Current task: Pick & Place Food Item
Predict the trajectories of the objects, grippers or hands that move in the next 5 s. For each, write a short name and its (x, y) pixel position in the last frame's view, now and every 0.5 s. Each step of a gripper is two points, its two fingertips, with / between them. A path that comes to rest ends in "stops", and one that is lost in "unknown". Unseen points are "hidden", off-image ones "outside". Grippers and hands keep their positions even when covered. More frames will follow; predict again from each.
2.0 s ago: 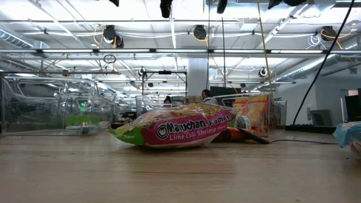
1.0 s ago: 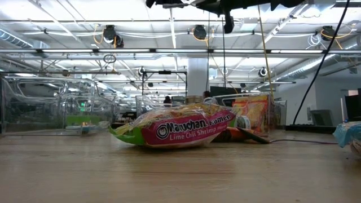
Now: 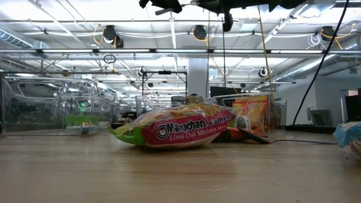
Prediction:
small grey flat item: (165, 11) hidden hidden hidden hidden (75, 61) (75, 74) (74, 86) (73, 98) (73, 104) (78, 108)
robot's left gripper: (182, 10)/(183, 9) outside outside outside (104, 46)/(105, 45) (90, 72)/(92, 72) (87, 94)/(89, 94) (83, 107)/(86, 107) (84, 108)/(87, 108) (85, 117)/(87, 116) (92, 119)/(94, 118)
robot's right gripper: (196, 1)/(196, 2) outside outside outside outside/(208, 12) (223, 17)/(219, 30) (227, 23)/(223, 36) (227, 22)/(223, 36) (227, 23)/(223, 36) (227, 23)/(223, 36) (225, 26)/(222, 39)

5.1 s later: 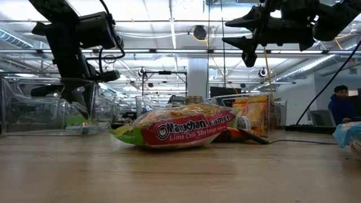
small grey flat item: (80, 108) (80, 108) (84, 122) (87, 127) stops
robot's left gripper: (92, 119)/(94, 118) (92, 119)/(94, 118) (88, 120)/(99, 118) (93, 93)/(103, 88) outside outside outside outside outside outside outside
robot's right gripper: (225, 26)/(222, 39) (225, 26)/(222, 39) (225, 25)/(222, 39) (225, 26)/(222, 39) (225, 26)/(222, 39) (225, 26)/(223, 40) (220, 30)/(220, 43) outside/(216, 8) outside/(234, 5) outside/(337, 48) (355, 79)/(339, 99)

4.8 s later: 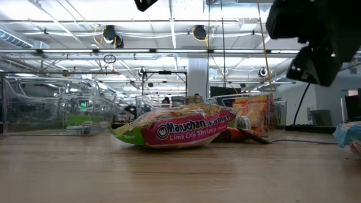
yellow and blue ramen packet: (354, 138) (354, 138) (355, 138) (355, 138) (359, 137) (359, 136) (355, 135) (264, 93) (240, 67) (239, 48) (237, 28)
pink and green lime ramen packet: (175, 126) (175, 126) (175, 126) (175, 126) (175, 126) (175, 126) (175, 126) (163, 127) (158, 127) (154, 127) (151, 127)
robot's left gripper: outside outside outside outside outside outside outside outside outside outside (201, 7)/outside
robot's right gripper: (342, 63)/(326, 85) (350, 96)/(338, 116) (350, 133)/(340, 148) outside/(353, 151) outside outside outside (266, 55)/(266, 55) (235, 15)/(235, 15) (232, 5)/(232, 5) outside

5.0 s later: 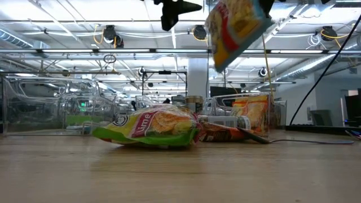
yellow and blue ramen packet: (237, 28) (240, 21) (242, 14) (244, 13) (241, 7) (212, 16) (212, 34) (212, 39) (209, 37) (206, 35) (205, 35)
robot's left gripper: (201, 7)/outside (203, 16)/outside (219, 16)/outside (219, 5)/outside outside outside (211, 5)/(211, 5) (209, 14)/(209, 14) (204, 10)/(204, 10) (203, 7)/(203, 7) (203, 7)/(203, 7)
robot's right gripper: outside outside outside outside outside outside outside outside (211, 7)/(214, 16) (209, 14)/(212, 21) (207, 21)/(208, 22)

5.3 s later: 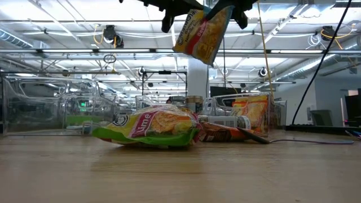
yellow and blue ramen packet: (205, 34) (217, 43) (229, 51) (236, 63) (236, 80) (235, 98) (235, 108) stops
robot's left gripper: (202, 9)/(203, 8) (200, 5)/outside outside outside outside outside outside outside outside outside outside
robot's right gripper: (207, 20)/(207, 21) (220, 6)/(220, 6) (236, 29)/(236, 29) (240, 60)/(240, 60) (240, 83)/(240, 83) (236, 94)/(236, 94) (232, 97)/(232, 97) (229, 89)/(234, 94) (229, 35)/(232, 43) outside/(228, 8) (226, 10)/(223, 23)

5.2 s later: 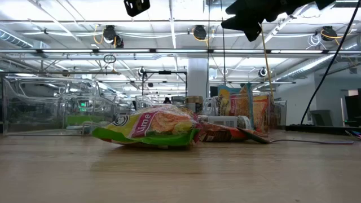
robot's left gripper: outside outside (196, 20)/(202, 1) (202, 25)/(210, 5) (202, 28)/(210, 9) (201, 29)/(209, 11) (200, 31)/(208, 13) stops
robot's right gripper: (226, 15)/(222, 27) (246, 33)/(239, 46) (272, 60)/(259, 67) (263, 65)/(251, 71) (290, 75)/(278, 86) (271, 87)/(271, 103) (269, 114)/(273, 126) (261, 127)/(267, 138) (251, 127)/(257, 139) (258, 137)/(258, 137) (250, 116)/(250, 116)

